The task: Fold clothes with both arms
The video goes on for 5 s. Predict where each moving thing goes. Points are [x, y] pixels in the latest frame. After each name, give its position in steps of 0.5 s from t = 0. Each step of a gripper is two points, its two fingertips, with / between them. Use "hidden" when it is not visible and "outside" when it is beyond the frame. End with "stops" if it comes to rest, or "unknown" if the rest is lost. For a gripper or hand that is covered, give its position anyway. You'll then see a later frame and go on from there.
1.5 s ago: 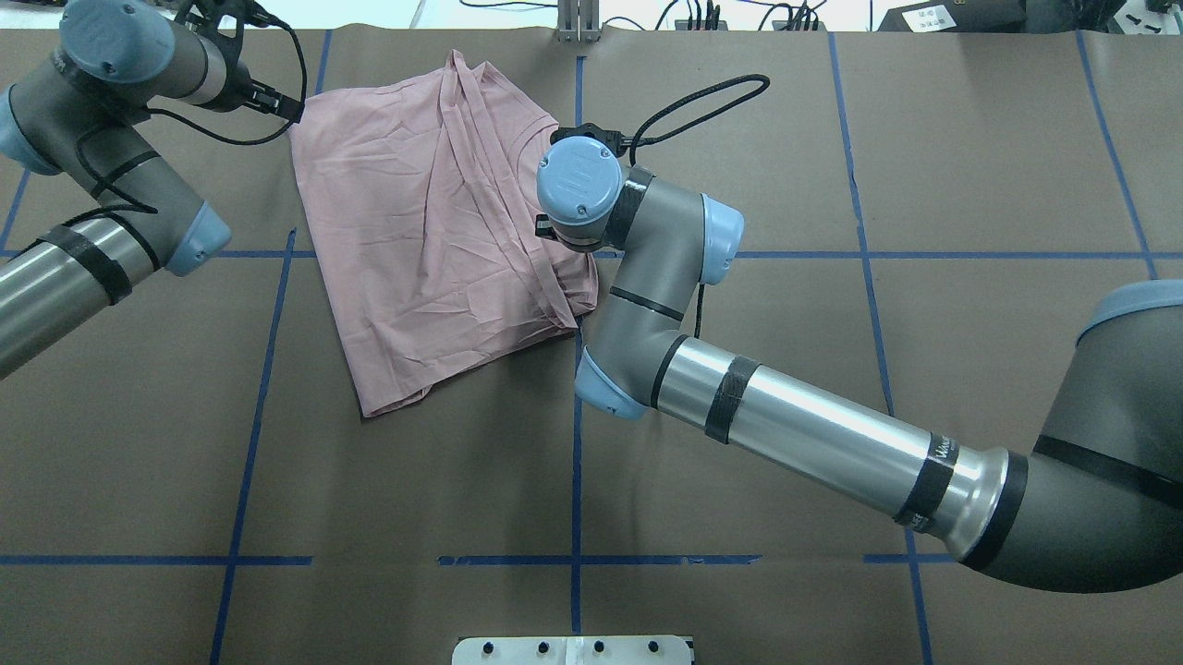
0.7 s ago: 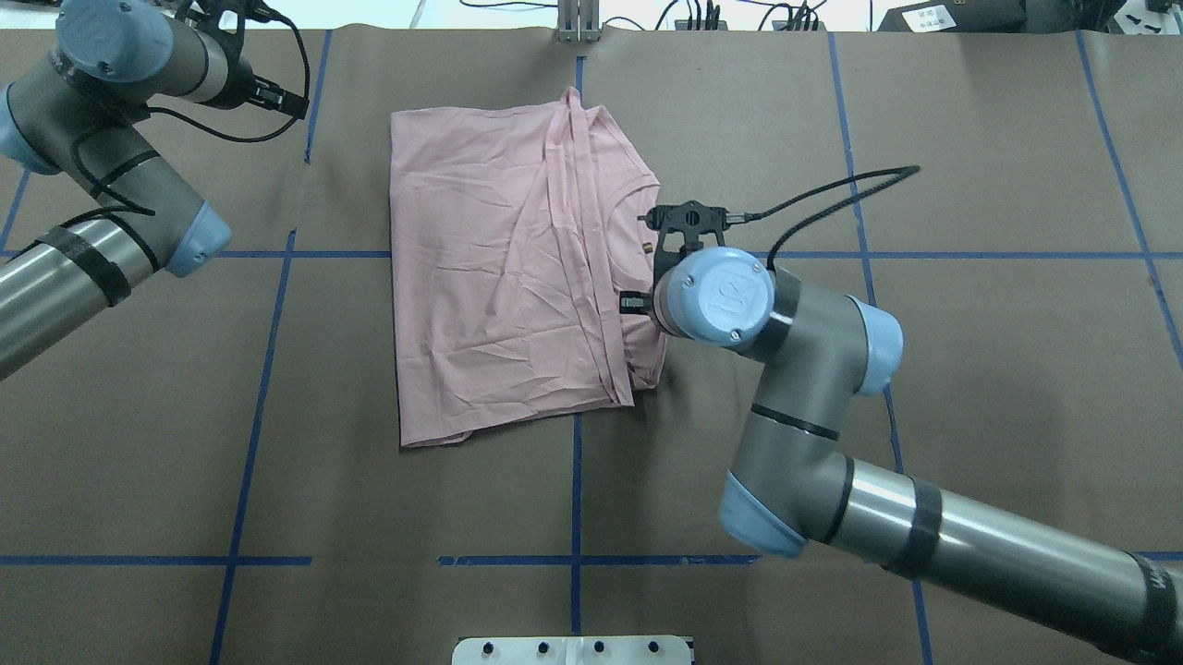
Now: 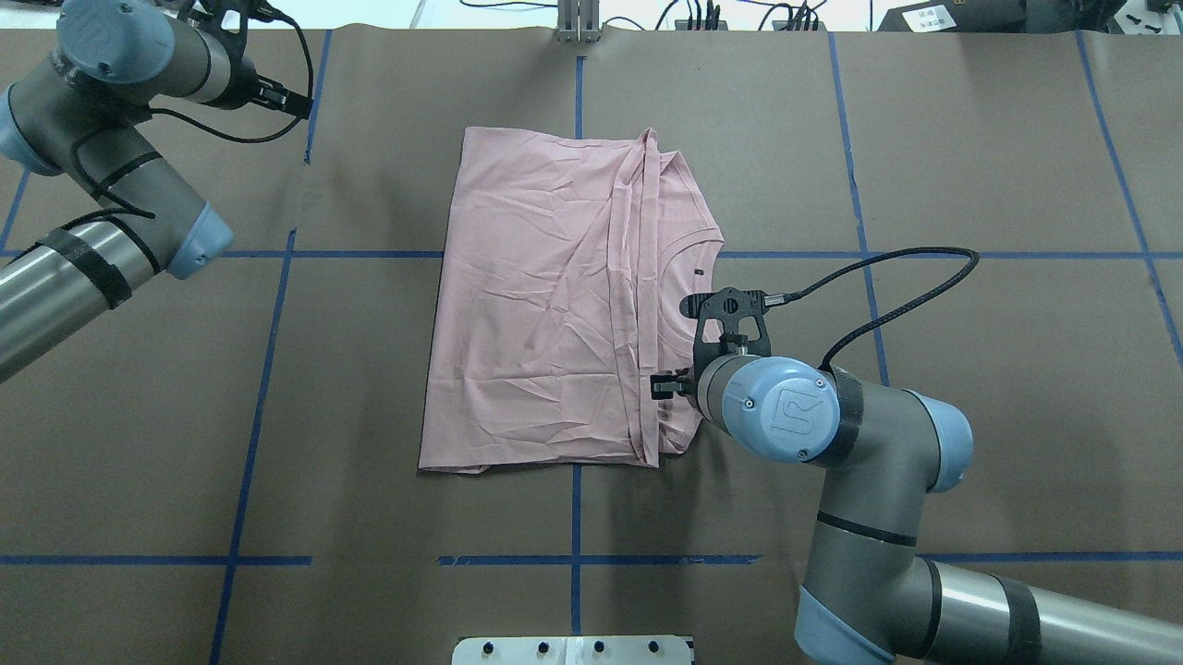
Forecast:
robot's right gripper: [679, 376]/[704, 374] [614, 398]/[682, 385] [620, 433]/[654, 421] [628, 441]/[649, 432] [624, 447]/[644, 439] [630, 444]/[639, 440] [646, 436]/[646, 436] [660, 447]/[660, 447] [614, 455]/[642, 442] [630, 452]/[649, 444] [640, 449]/[654, 442]

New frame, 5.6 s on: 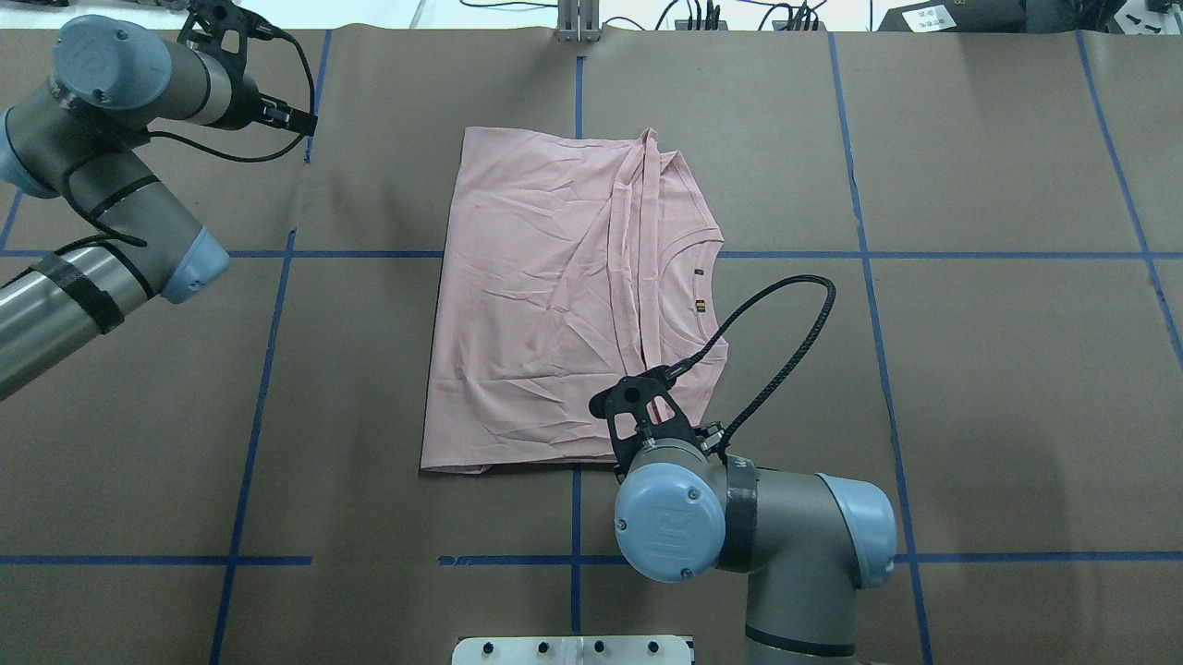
pink shirt: [569, 305] [581, 313] [584, 318] [584, 318] [584, 318] [584, 318] [584, 318] [584, 318] [591, 320] stops
robot's left gripper: [250, 102]/[311, 125] [251, 102]/[311, 125] [251, 102]/[311, 125] [251, 102]/[311, 125] [253, 101]/[313, 124] [253, 103]/[313, 126] [252, 103]/[313, 126] [252, 104]/[312, 126] [252, 105]/[312, 127] [254, 105]/[314, 128] [271, 123]/[329, 143]
robot's right gripper: [667, 441]/[669, 441] [688, 468]/[694, 465] [655, 456]/[711, 437] [651, 431]/[691, 417] [653, 423]/[676, 414] [658, 422]/[676, 415] [666, 415]/[666, 415] [675, 412]/[675, 412] [704, 419]/[704, 419] [712, 426]/[721, 423] [678, 424]/[747, 404]

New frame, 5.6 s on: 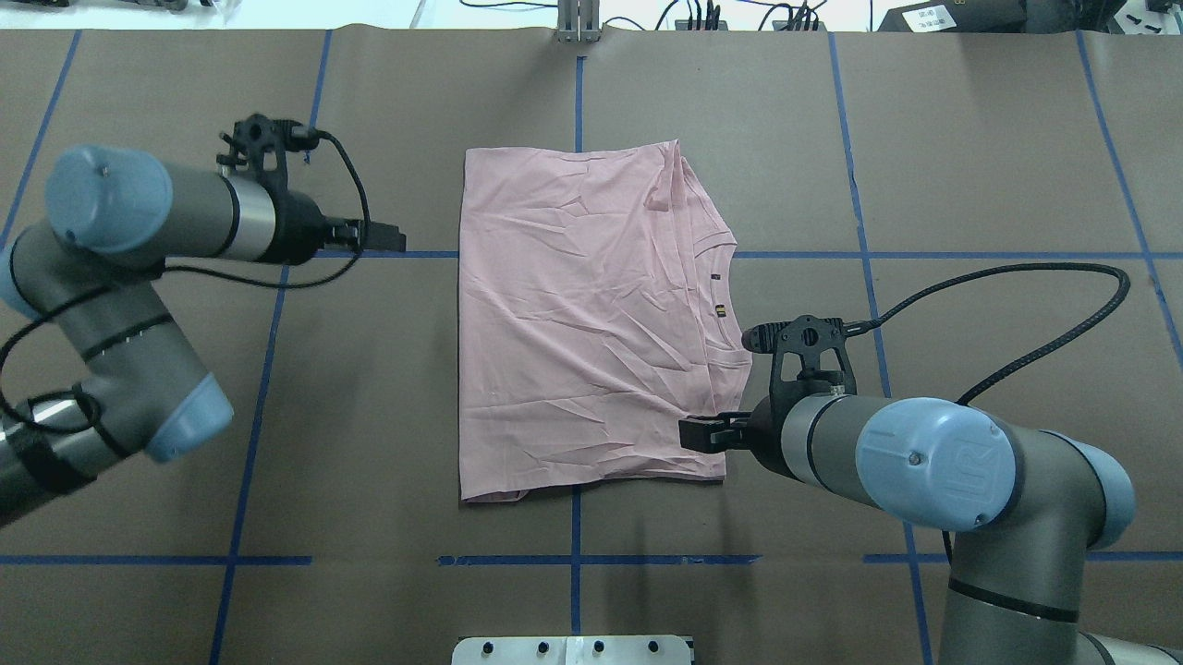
robot's left gripper: [338, 222]/[396, 227] [397, 378]/[454, 364] [439, 451]/[471, 435] [459, 488]/[492, 473] [459, 492]/[492, 478] [463, 498]/[495, 484] [470, 499]/[495, 489] [488, 492]/[489, 492] stops
robot's right gripper: [691, 424]/[765, 414] [687, 410]/[759, 414] [688, 400]/[759, 409] [688, 399]/[760, 409] [689, 397]/[761, 406] [689, 396]/[761, 406] [689, 396]/[761, 406] [676, 400]/[747, 413] [638, 420]/[697, 445] [656, 435]/[703, 462] [669, 436]/[714, 462]

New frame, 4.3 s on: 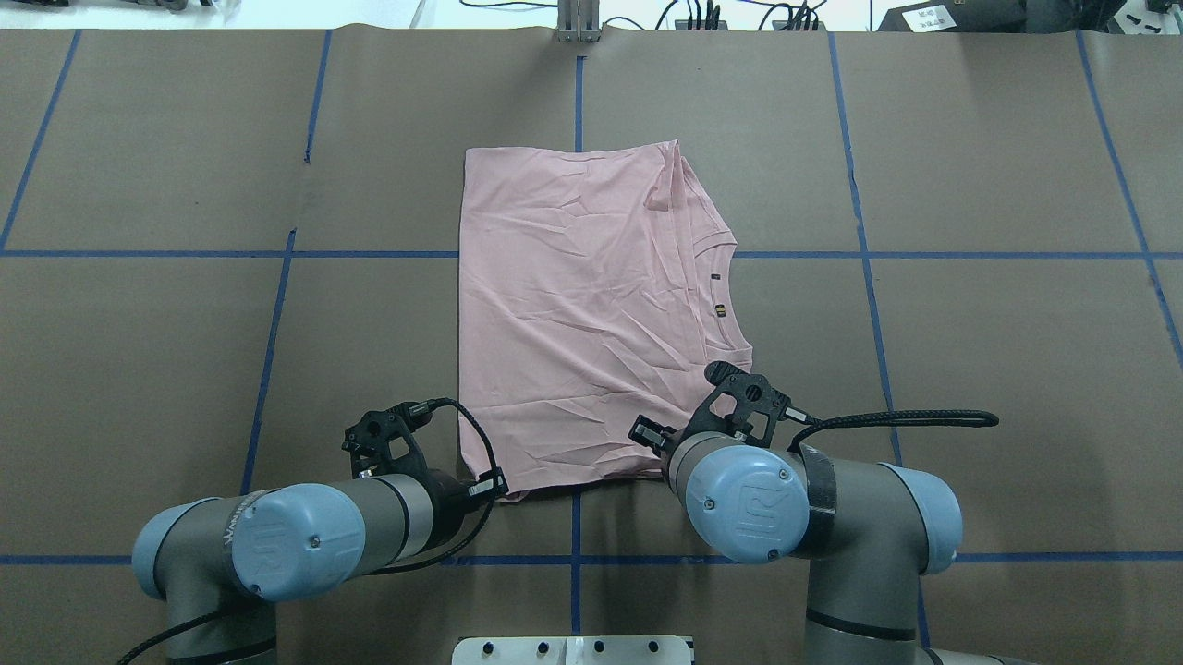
pink shirt: [595, 321] [595, 321] [595, 321] [595, 321] [595, 321] [595, 321] [595, 321] [596, 321] [591, 330] [574, 355] [557, 381]
robot's left gripper: [491, 491]/[492, 490] [492, 491]/[493, 491] [494, 491]/[494, 491] [494, 491]/[494, 491] [494, 491]/[495, 491] [494, 491]/[495, 491] [495, 492]/[496, 491] [496, 490]/[497, 490] [488, 505]/[489, 504] [446, 530]/[447, 530] [443, 406]/[444, 406]
robot's right gripper: [652, 432]/[700, 459] [666, 435]/[711, 462] [672, 437]/[715, 462] [677, 442]/[704, 456] [674, 439]/[708, 456] [675, 439]/[711, 457] [676, 441]/[701, 454] [675, 442]/[678, 443] [680, 436]/[683, 438] [703, 452]/[706, 454] [653, 363]/[656, 364]

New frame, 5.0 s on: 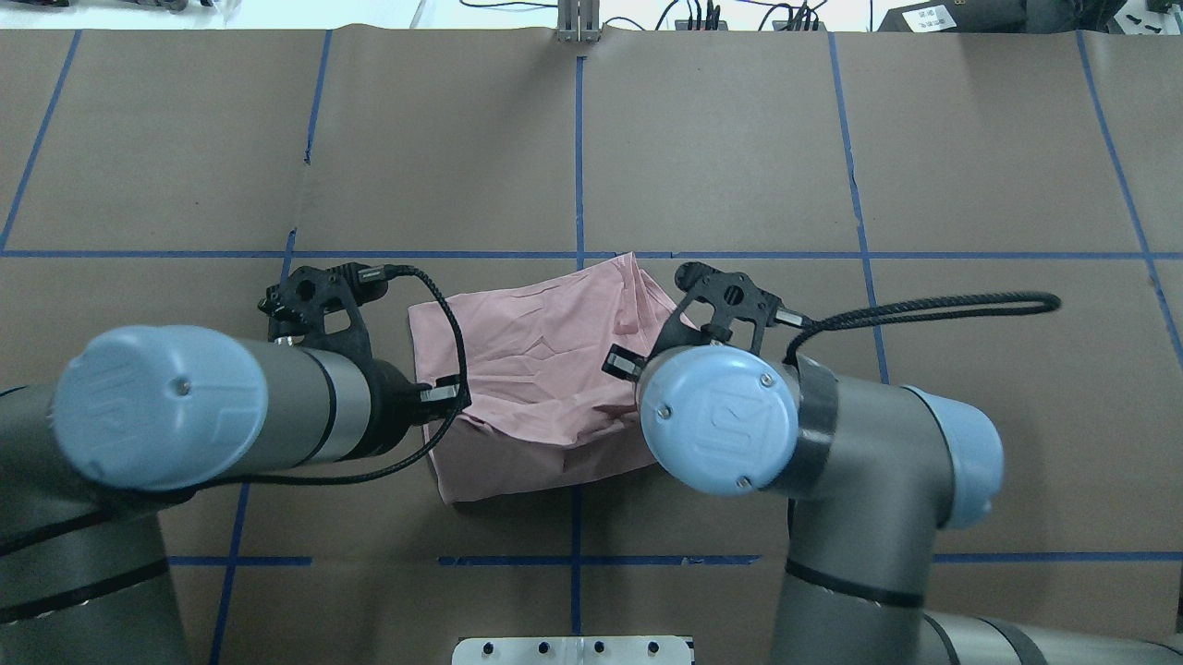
robot's left gripper: [443, 399]/[444, 399] [444, 342]/[445, 342] [433, 325]/[434, 325] [392, 298]/[435, 297] [356, 280]/[424, 283] [356, 280]/[424, 283] [361, 284]/[430, 287] [351, 271]/[420, 278] [164, 181]/[232, 212] outside outside
robot's right gripper: [650, 357]/[653, 358] [618, 286]/[621, 287] [620, 278]/[624, 279] [581, 276]/[618, 285] [557, 314]/[624, 315] [620, 266]/[683, 260] [714, 212]/[775, 201] [777, 188]/[844, 175] [957, 182]/[1033, 155] [1127, 212]/outside outside

